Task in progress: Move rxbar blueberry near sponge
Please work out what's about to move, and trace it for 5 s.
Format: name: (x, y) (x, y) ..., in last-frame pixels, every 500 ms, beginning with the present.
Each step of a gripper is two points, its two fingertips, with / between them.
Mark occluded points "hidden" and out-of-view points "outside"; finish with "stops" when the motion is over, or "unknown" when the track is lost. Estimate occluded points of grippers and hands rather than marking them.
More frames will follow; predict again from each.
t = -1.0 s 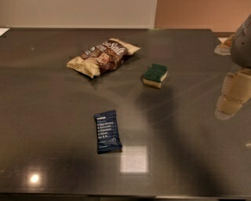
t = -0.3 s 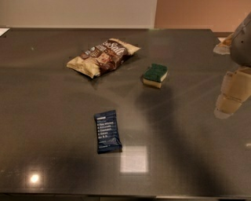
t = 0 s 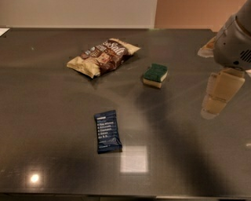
robot gripper: (200, 54)/(207, 116) (174, 65)/(184, 126) (151, 77)/(165, 137) (134, 86)/(149, 147) (121, 93)/(135, 153) (112, 98)/(126, 157) (109, 101)/(121, 159) (106, 104)/(117, 160) (105, 110)/(113, 156) (104, 116)/(109, 147) (107, 118)/(111, 140)

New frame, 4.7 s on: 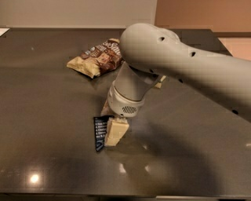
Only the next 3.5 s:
blue RXBAR snack bar: (105, 132) (110, 128) (117, 116) (127, 102) (140, 91) (152, 84) (161, 82) (164, 81)
robot gripper: (104, 119)/(108, 144) (108, 118)/(113, 138) (116, 110)/(120, 123) (128, 98)/(130, 104) (141, 84)/(143, 88) (153, 75)/(155, 78) (164, 73)/(166, 76) (168, 76)/(170, 79)

